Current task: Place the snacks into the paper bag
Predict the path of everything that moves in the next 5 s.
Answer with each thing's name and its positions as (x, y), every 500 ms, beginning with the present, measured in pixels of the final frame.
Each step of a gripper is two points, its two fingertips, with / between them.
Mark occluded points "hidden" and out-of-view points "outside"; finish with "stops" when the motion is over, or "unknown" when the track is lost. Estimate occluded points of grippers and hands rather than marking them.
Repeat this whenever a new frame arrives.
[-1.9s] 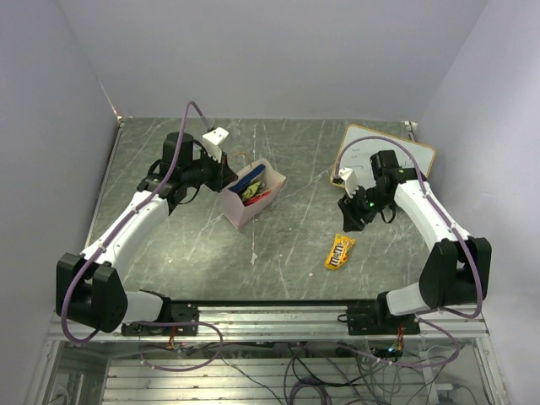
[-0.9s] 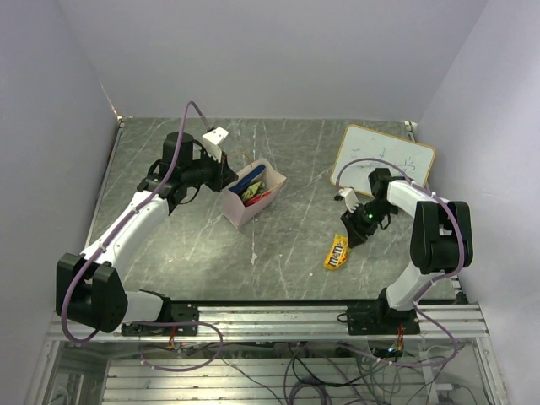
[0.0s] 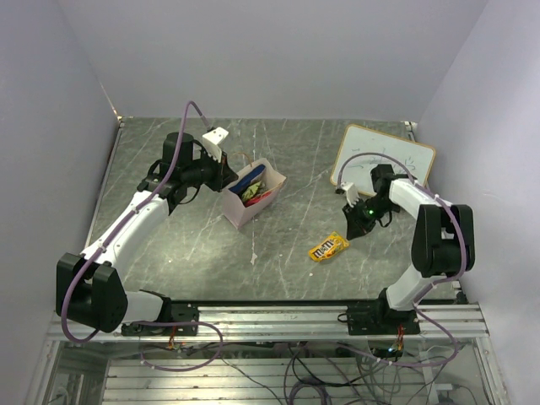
yellow M&M's packet: (328, 247) (328, 248) (329, 248) (330, 248) (326, 246) (311, 236) (298, 192) (280, 166) (264, 146) (255, 161) (253, 169)
robot's right gripper: (347, 238)/(349, 236) (329, 256)/(333, 232) (324, 261)/(323, 234) (321, 259)/(320, 239) (315, 256)/(315, 244) (302, 243)/(302, 231) (298, 203)/(299, 190) (283, 153)/(286, 141) (255, 149)/(258, 139) (247, 162)/(250, 156) (246, 169)/(250, 163)

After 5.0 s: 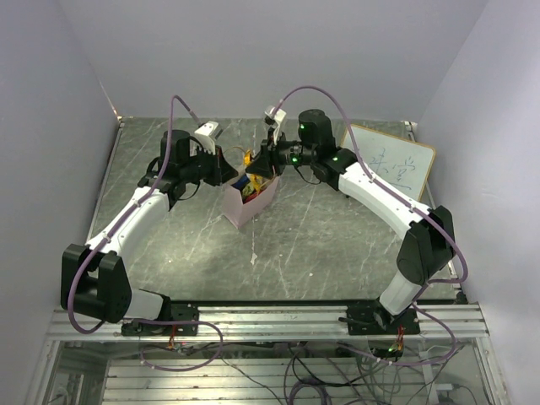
yellow M&M's packet: (253, 170) (255, 174) (257, 181) (250, 186) (254, 189) (254, 188) (246, 182) (248, 171) (257, 164) stops
pink paper bag: (250, 192) (249, 192) (249, 192) (249, 192) (249, 192) (248, 191) (242, 185) (244, 174) (253, 166) stops
robot's left gripper: (237, 173)/(237, 173) (237, 173)/(237, 173) (237, 173)/(237, 173) (237, 173)/(237, 173) (237, 173)/(237, 173) (235, 173)/(235, 173) (226, 168)/(226, 168) (228, 156)/(228, 156) (240, 148)/(240, 148) (234, 148)/(241, 147) (220, 142)/(240, 143)
robot's right gripper: (246, 169)/(250, 163) (248, 176)/(251, 167) (252, 185)/(255, 175) (255, 195)/(258, 180) (254, 184)/(257, 169) (251, 177)/(257, 157) (275, 152)/(292, 128) (306, 144)/(327, 126) (316, 140)/(339, 124) (324, 140)/(350, 126) (328, 141)/(354, 129)

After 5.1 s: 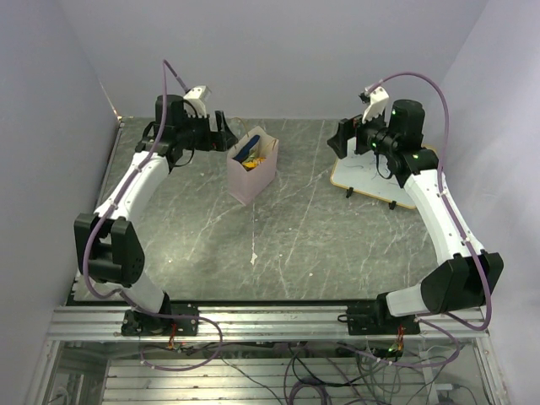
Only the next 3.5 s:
robot's left gripper: (215, 138)/(237, 141) (190, 121)/(217, 128) (169, 118)/(200, 126) (157, 128)/(190, 134) (142, 134)/(177, 137) (144, 142)/(178, 147) stops
robot's right gripper: (328, 141)/(354, 129) (335, 135)/(363, 126) (338, 137)/(368, 132) (345, 132)/(376, 126) (356, 142)/(390, 136) (375, 146)/(411, 142) stops

